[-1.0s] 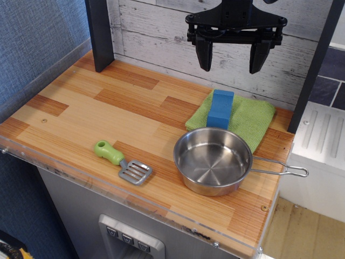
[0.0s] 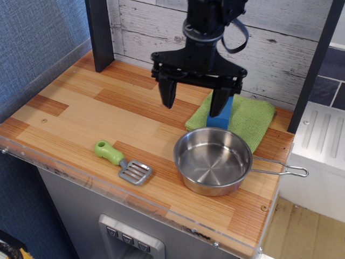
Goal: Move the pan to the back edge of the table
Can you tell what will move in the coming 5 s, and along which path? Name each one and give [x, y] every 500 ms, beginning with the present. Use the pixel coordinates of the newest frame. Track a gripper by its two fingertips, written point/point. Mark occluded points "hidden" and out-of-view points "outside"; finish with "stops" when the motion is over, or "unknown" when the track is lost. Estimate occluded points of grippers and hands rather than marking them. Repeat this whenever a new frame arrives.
silver pan with wire handle: [216, 162] [216, 162] [216, 162] [219, 162] [228, 163] [231, 151] [233, 106] [198, 80] [163, 73] [141, 81] [137, 89]
black robot gripper: [169, 107]/[213, 116] [162, 140]/[204, 150] [162, 162]/[203, 172] [174, 163]/[195, 169] [182, 166]/[191, 167] [184, 151]/[193, 153] [183, 110]/[193, 111] [155, 83]/[163, 85] [128, 74]/[135, 76] [112, 84]/[119, 86] [111, 92]/[117, 94]

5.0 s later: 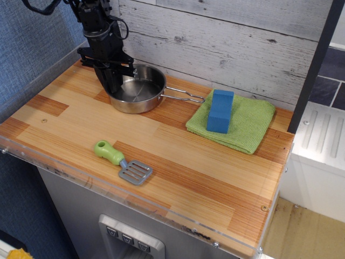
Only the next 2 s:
silver pan with wire handle: [137, 89] [141, 89] [145, 89] stops
black robot gripper: [111, 92]/[117, 94] [107, 86]/[122, 90] [101, 76]/[132, 83] [99, 55]/[131, 62] [98, 33]/[132, 40]

